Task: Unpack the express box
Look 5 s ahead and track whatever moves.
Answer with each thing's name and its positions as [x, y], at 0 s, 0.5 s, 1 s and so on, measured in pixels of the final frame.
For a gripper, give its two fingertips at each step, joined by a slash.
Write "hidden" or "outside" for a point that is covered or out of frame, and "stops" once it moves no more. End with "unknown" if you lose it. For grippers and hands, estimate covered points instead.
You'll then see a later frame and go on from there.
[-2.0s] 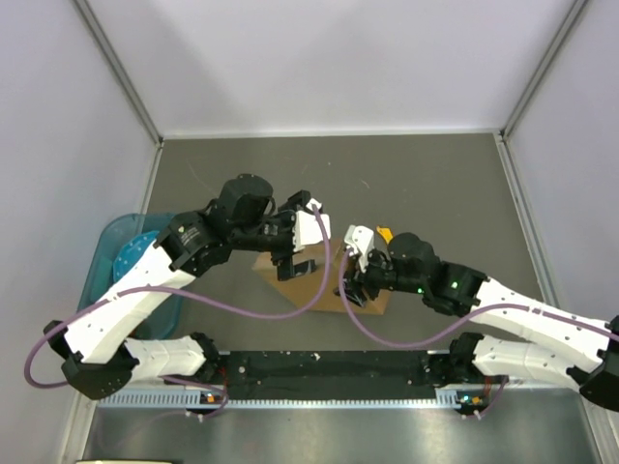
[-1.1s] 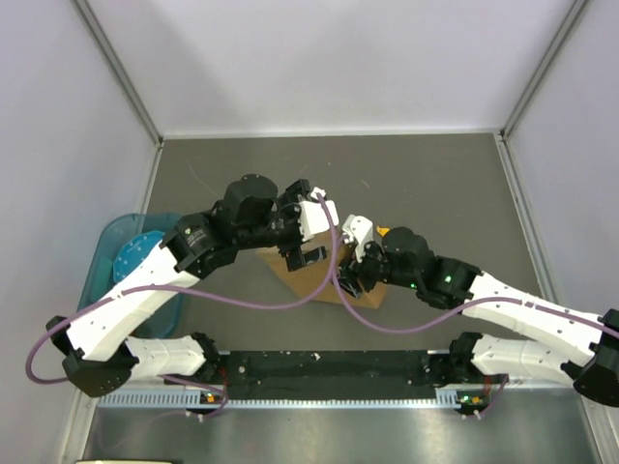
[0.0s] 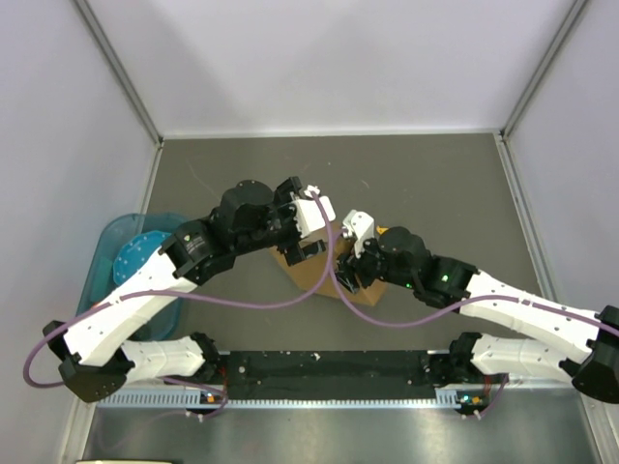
brown cardboard box: [326, 264] [326, 264] [325, 263] [319, 270] [310, 282] [316, 283] [323, 279] [328, 275] [329, 269] [328, 257] [326, 253]
robot's left gripper: [303, 201]/[318, 239] [301, 203]/[316, 241] [293, 202]/[311, 238] [295, 194]/[314, 229] [295, 171]/[320, 204] [265, 213]/[276, 252] [280, 237]/[280, 275] [288, 249]/[286, 271] [284, 250]/[284, 256] [284, 234]/[285, 237] [281, 232]/[281, 234]
robot's right gripper: [331, 275]/[344, 258] [329, 277]/[343, 259] [324, 274]/[337, 257] [322, 274]/[336, 257] [317, 297]/[325, 276] [347, 294]/[356, 274] [342, 295]/[349, 274] [342, 294]/[350, 273] [341, 288]/[350, 267] [340, 278]/[350, 258] [337, 277]/[348, 256]

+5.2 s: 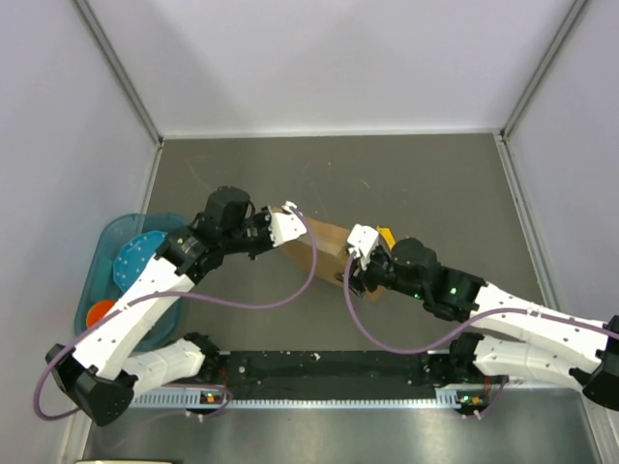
brown cardboard box: [325, 252] [306, 273] [289, 288] [285, 285] [284, 277] [287, 272] stops
yellow utility knife: [391, 246] [391, 246] [391, 246] [391, 246] [391, 246] hidden hidden hidden [389, 246] [383, 246] [359, 236]
robot's left gripper: [279, 232]/[279, 233] [270, 187]/[270, 187] [271, 226]/[273, 244] [278, 232]/[279, 261] [278, 231]/[280, 254] [258, 203]/[266, 227] [232, 224]/[242, 241] [226, 195]/[242, 220] [218, 180]/[241, 213] [213, 177]/[240, 213] [239, 185]/[260, 219]
robot's right gripper: [335, 276]/[346, 256] [322, 310]/[328, 288] [319, 308]/[325, 287] [319, 313]/[330, 285] [335, 288]/[356, 259] [346, 266]/[373, 241] [371, 238]/[402, 230] [381, 250]/[409, 247] [382, 242]/[399, 242] [385, 248]/[386, 248] [373, 206]/[375, 205]

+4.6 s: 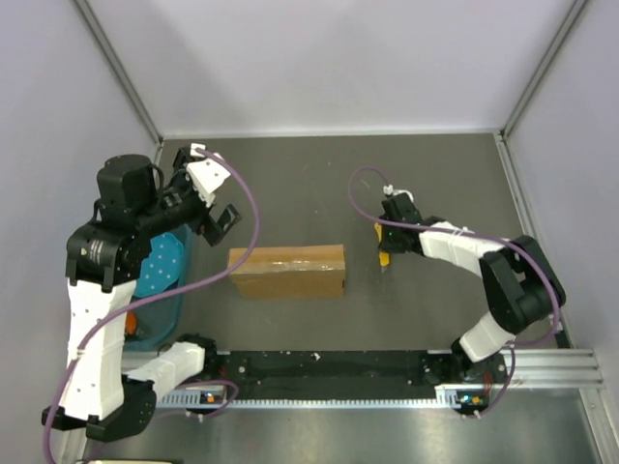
yellow utility knife: [381, 246] [351, 232] [329, 207] [309, 176] [285, 165] [281, 163] [260, 158] [269, 177] [279, 198] stops
robot's left gripper: [215, 179]/[242, 214] [253, 189]/[269, 224] [271, 194]/[275, 235] [270, 196]/[285, 240] [266, 170]/[292, 207] [276, 173]/[285, 186] [252, 166]/[253, 167] [248, 181]/[249, 182] [259, 185]/[259, 185] [266, 186]/[266, 186] [266, 182]/[266, 182]
robot's right gripper: [384, 247]/[386, 247] [368, 200]/[370, 198] [338, 225]/[339, 223] [304, 174]/[306, 173] [283, 171]/[284, 169] [277, 170]/[278, 169] [286, 193]/[292, 184] [307, 202]/[310, 196] [300, 195]/[303, 192] [285, 198]/[287, 198] [282, 196]/[284, 196]

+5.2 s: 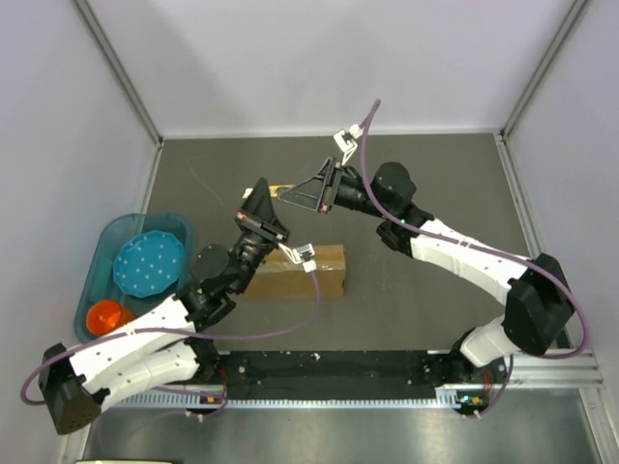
yellow utility knife: [280, 192] [276, 189] [309, 182] [348, 201] [329, 265] [313, 277] [298, 288] [287, 295] [288, 294] [288, 292] [286, 288]
robot's left gripper: [265, 180]/[265, 181] [260, 179]/[260, 180] [253, 166]/[261, 193] [225, 211]/[240, 250] [246, 226]/[257, 260] [252, 217]/[264, 243] stops
robot's right gripper: [278, 196]/[279, 197] [272, 192]/[273, 192] [301, 184]/[302, 183] [347, 201]/[349, 199] [336, 267]/[337, 263] [310, 280]/[310, 276] [286, 281]/[286, 278] [285, 292]/[285, 289] [287, 290]/[287, 286] [286, 287]/[286, 283] [285, 282]/[285, 279]

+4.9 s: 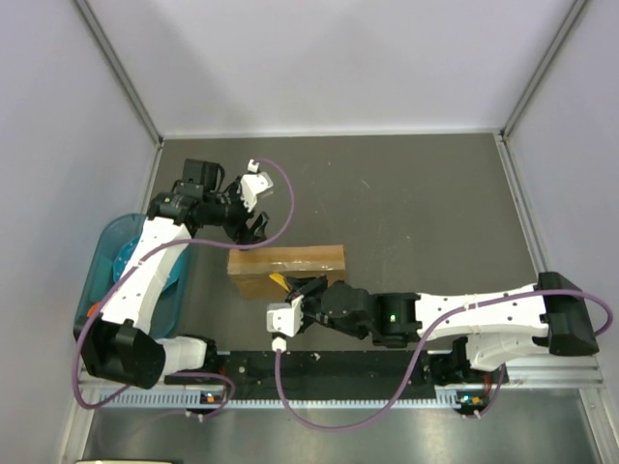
brown cardboard box: [287, 272] [287, 272] [287, 267] [287, 267] [285, 266] [276, 265] stops
yellow utility knife: [286, 288] [286, 288] [282, 282] [280, 281] [276, 282] [266, 282] [266, 278] [270, 275] [274, 272] stops
robot's left gripper: [254, 216]/[267, 240] [254, 216]/[268, 240] [255, 217]/[268, 240] [257, 218]/[269, 241] [259, 219]/[271, 242] [260, 226]/[271, 246] [259, 225]/[270, 249] [263, 227]/[270, 249] [248, 230]/[253, 261] [236, 227]/[241, 261] [240, 222]/[246, 257]
robot's right gripper: [286, 282]/[286, 279] [284, 283]/[284, 279] [281, 277]/[281, 274] [280, 278]/[280, 275] [279, 281]/[279, 278] [264, 282]/[264, 280] [270, 275]/[269, 273] [279, 264]/[279, 262] [281, 266]/[281, 263] [281, 268]/[282, 265] [284, 271]/[284, 268]

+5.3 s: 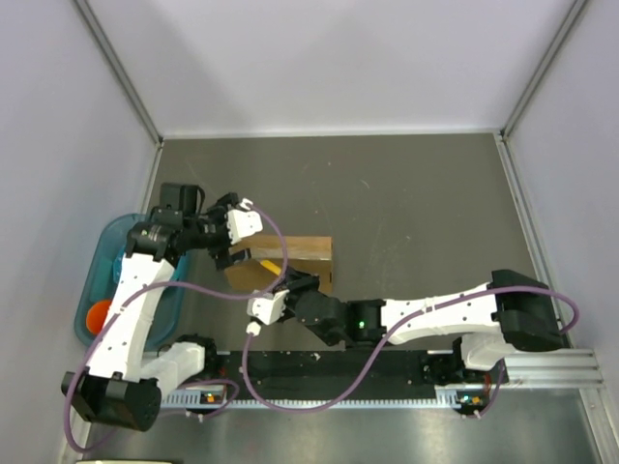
yellow utility knife: [280, 274] [279, 276] [279, 273] [288, 277] [298, 282] [304, 285] [300, 280] [300, 278] [299, 274] [295, 267] [292, 260]
robot's left gripper: [240, 219]/[248, 254] [239, 223]/[244, 260] [241, 228]/[245, 266] [244, 224]/[249, 261] [244, 218]/[254, 253] [245, 212]/[257, 245] [244, 207]/[258, 239] [244, 209]/[257, 241] [247, 215]/[259, 247] [248, 215]/[259, 249] [264, 213]/[261, 259]
robot's right gripper: [285, 270]/[285, 267] [284, 273]/[284, 270] [283, 269]/[284, 266] [309, 259]/[311, 256] [317, 282]/[318, 278] [309, 281]/[309, 278] [304, 277]/[304, 274] [305, 275]/[305, 272] [304, 272]/[304, 268] [300, 275]/[301, 271] [294, 269]/[295, 265]

